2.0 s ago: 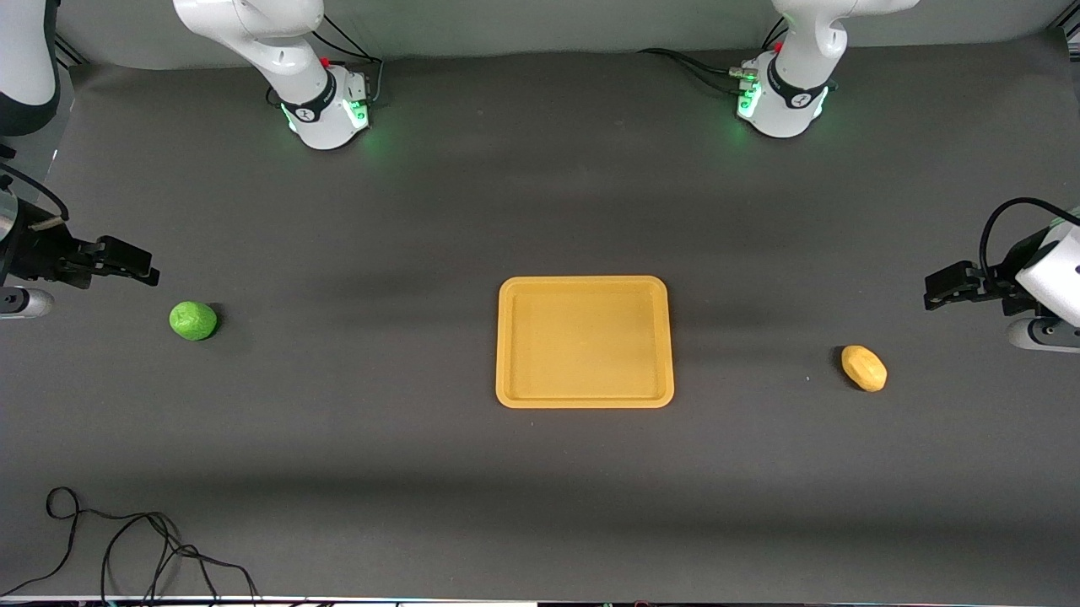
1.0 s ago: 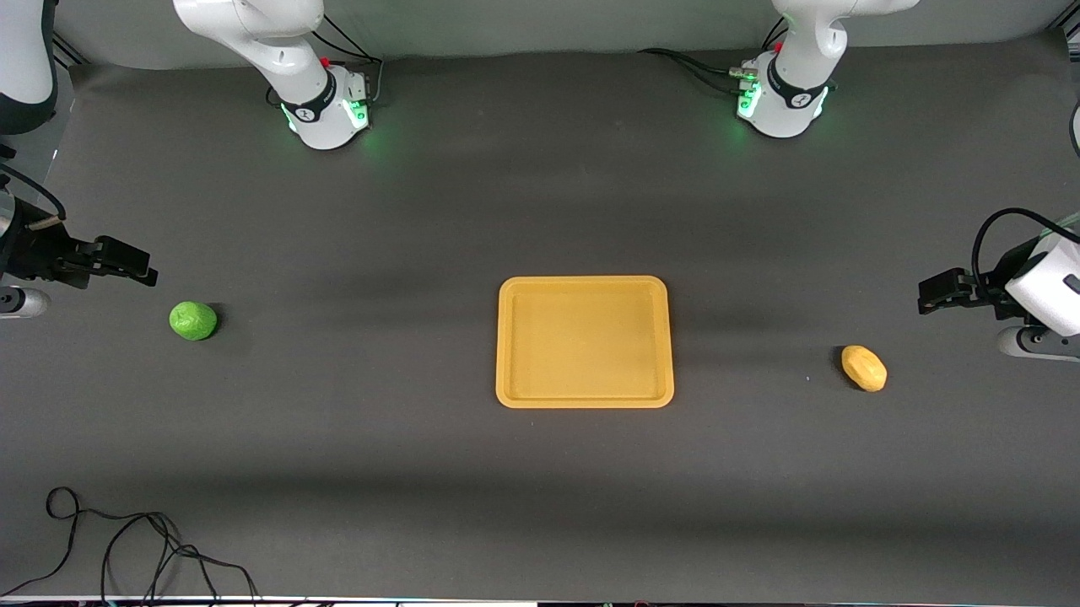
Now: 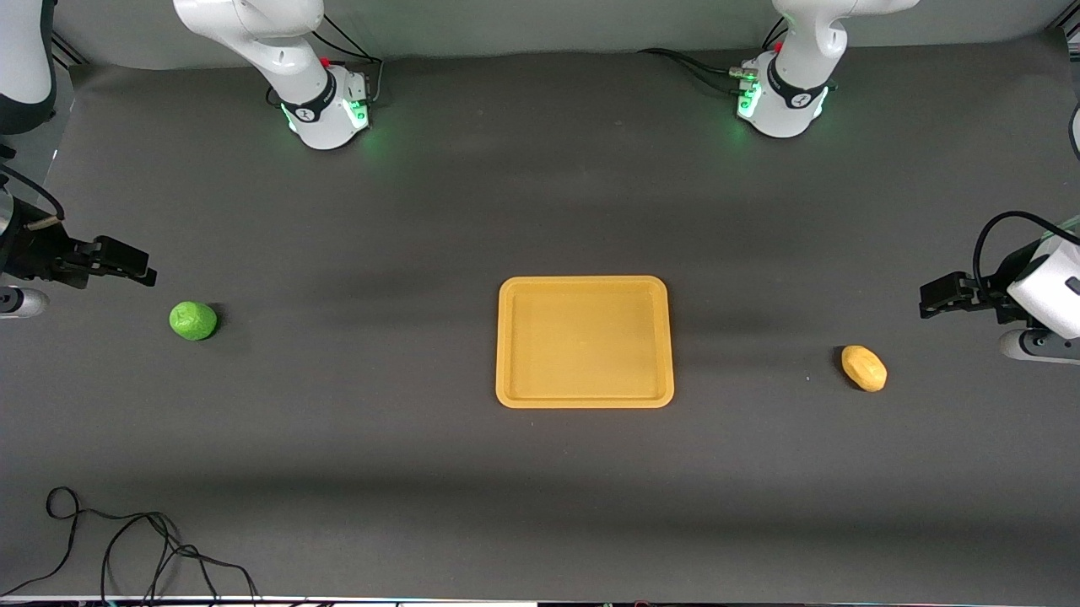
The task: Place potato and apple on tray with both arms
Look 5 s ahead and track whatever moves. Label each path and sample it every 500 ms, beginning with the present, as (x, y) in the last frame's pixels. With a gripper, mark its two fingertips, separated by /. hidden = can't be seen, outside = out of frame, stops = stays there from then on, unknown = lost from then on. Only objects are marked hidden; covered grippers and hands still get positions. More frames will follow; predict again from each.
robot's right gripper: (88, 282)/(151, 280) (87, 282)/(150, 280) (87, 282)/(150, 280) (101, 287)/(162, 285) (130, 310)/(188, 308) (113, 300)/(173, 297) (112, 277)/(172, 275) (105, 277)/(165, 275) (87, 277)/(148, 274) stops

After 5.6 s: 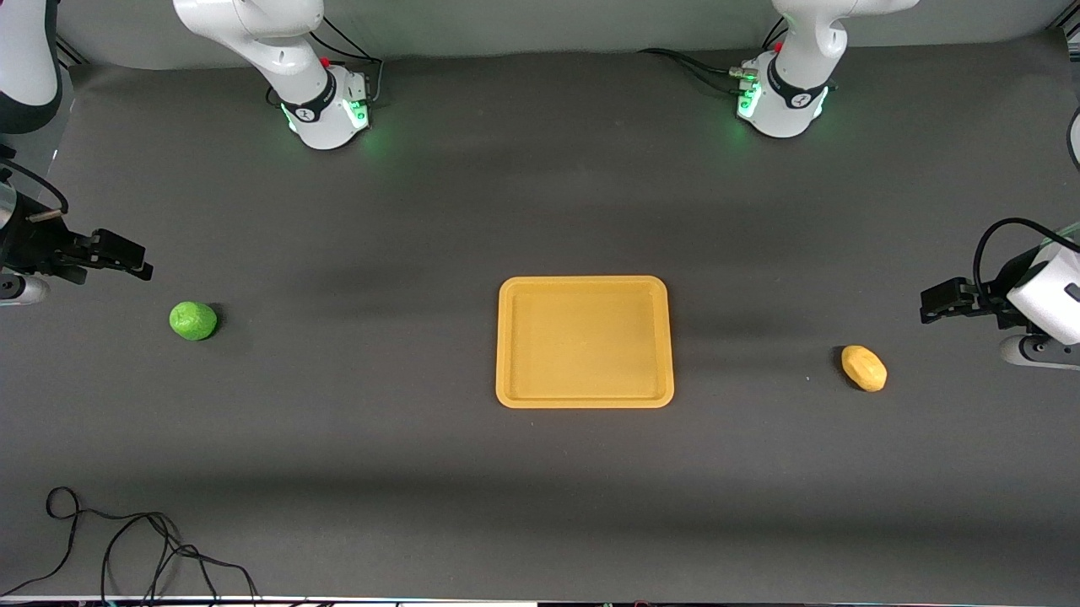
yellow potato: (864, 368) (864, 368) (864, 368) (865, 368) (867, 370) (864, 377) (732, 346) hidden hidden hidden (646, 337)
robot's left gripper: (926, 317)/(997, 322) (918, 335)/(981, 339) (895, 342)/(944, 348) (868, 350)/(912, 355) (850, 363)/(886, 365) (845, 375)/(874, 373) (722, 353)/(754, 351) (634, 328)/(664, 327) (628, 331)/(658, 329) (626, 336)/(664, 333) (745, 349)/(803, 340)
robot's right gripper: (86, 278)/(147, 274) (87, 278)/(148, 275) (80, 279)/(142, 275) (78, 279)/(141, 276) (77, 279)/(139, 276) (58, 278)/(121, 273) outside/(47, 248) (44, 245)/(96, 241) (109, 280)/(155, 277) (152, 307)/(195, 304) (166, 322)/(207, 319)

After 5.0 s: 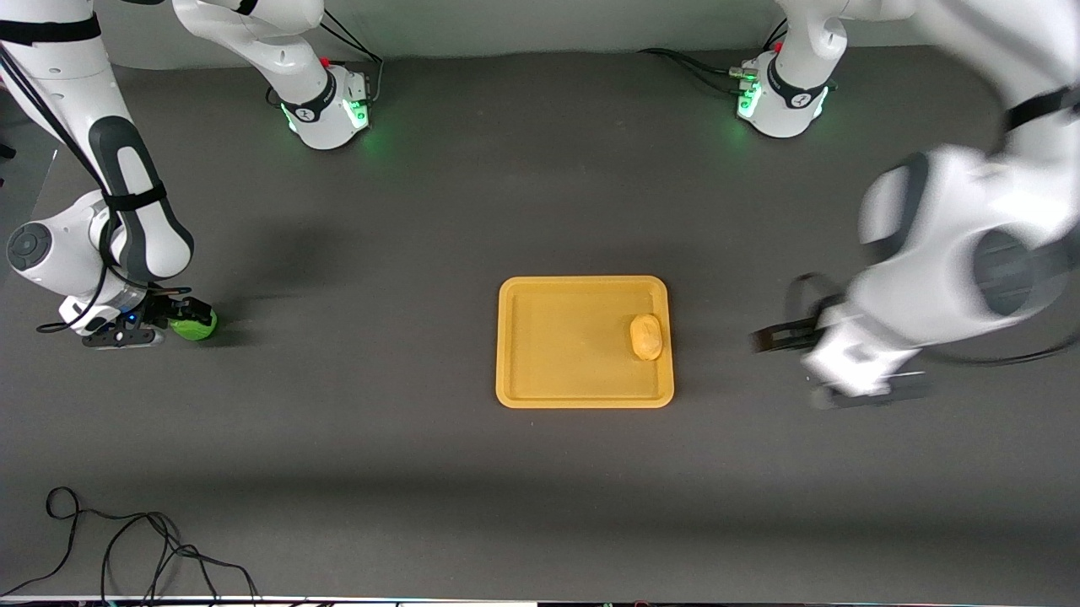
green apple: (194, 320) (173, 328) (126, 330) (142, 324) hidden (574, 270) hidden hidden hidden (574, 347) (574, 347)
robot's left gripper: (765, 345)/(824, 337) (940, 311)/(1008, 311) (923, 295)/(986, 296) (928, 283)/(994, 284) (926, 287)/(995, 289) (931, 290)/(1000, 292) (929, 290)/(998, 291) (926, 290)/(994, 292) (920, 292)/(988, 294) (927, 288)/(996, 290) (924, 276)/(993, 279)
robot's right gripper: (165, 323)/(206, 321) (167, 331)/(195, 328) (40, 331)/(80, 320) (164, 333)/(211, 323) (457, 275)/(499, 274) (558, 291)/(595, 291) (563, 343)/(595, 343) (557, 349)/(588, 350) (552, 339)/(600, 342) (469, 265)/(531, 275) (284, 240)/(351, 248)

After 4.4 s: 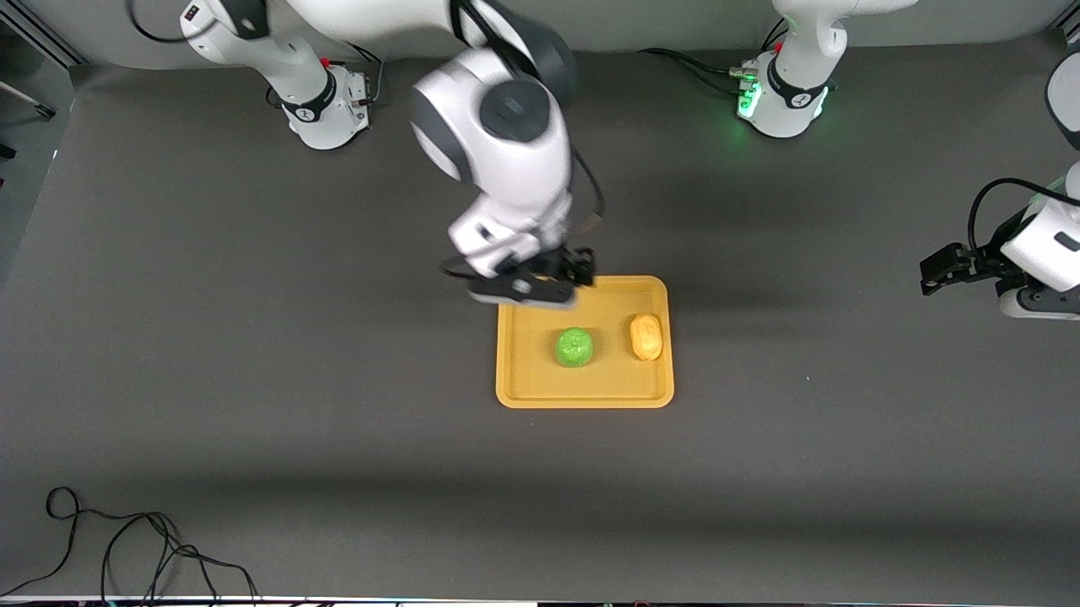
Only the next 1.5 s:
robot's right gripper: (509, 284)/(567, 291) (338, 244)/(404, 254) (156, 235)/(222, 240) (74, 247)/(139, 251)

